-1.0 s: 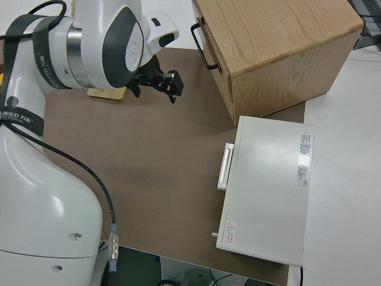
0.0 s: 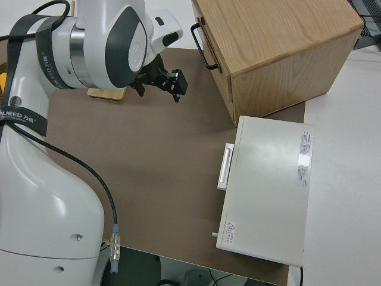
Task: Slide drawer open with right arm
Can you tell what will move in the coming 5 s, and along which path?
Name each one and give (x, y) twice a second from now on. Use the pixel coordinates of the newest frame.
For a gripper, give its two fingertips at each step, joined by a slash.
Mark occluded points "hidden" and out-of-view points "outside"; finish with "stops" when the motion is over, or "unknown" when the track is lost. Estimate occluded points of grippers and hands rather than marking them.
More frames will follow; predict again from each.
wooden drawer with black handle: (251, 35) (251, 35) (251, 35) (251, 35) (251, 35) (251, 35) (251, 35) (251, 35) (251, 35) (248, 36) (231, 42)
robot's right gripper: (180, 100)/(147, 95) (187, 96)/(156, 98) (181, 78)/(157, 91) (178, 70)/(163, 87) (184, 49)/(177, 72) (185, 35)/(187, 60) (192, 33)/(197, 56) (200, 35)/(205, 56) (202, 38)/(206, 55) (207, 45)/(208, 49) (182, 55)/(183, 59)

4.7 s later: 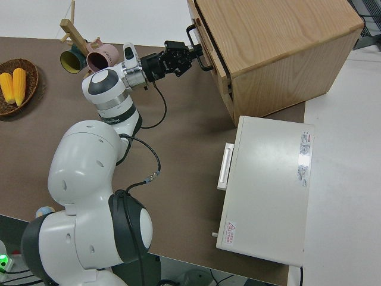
wooden drawer with black handle: (246, 36) (218, 48) (190, 59) (168, 69) stops
robot's right gripper: (202, 47)/(203, 51) (164, 62)/(165, 65) (128, 77)/(131, 80) (121, 81)/(123, 84) (96, 81)/(107, 94) (93, 80)/(107, 97) (94, 85)/(98, 102) (97, 89)/(88, 101) (113, 96)/(93, 101) (117, 96)/(89, 96) (158, 102)/(126, 99)

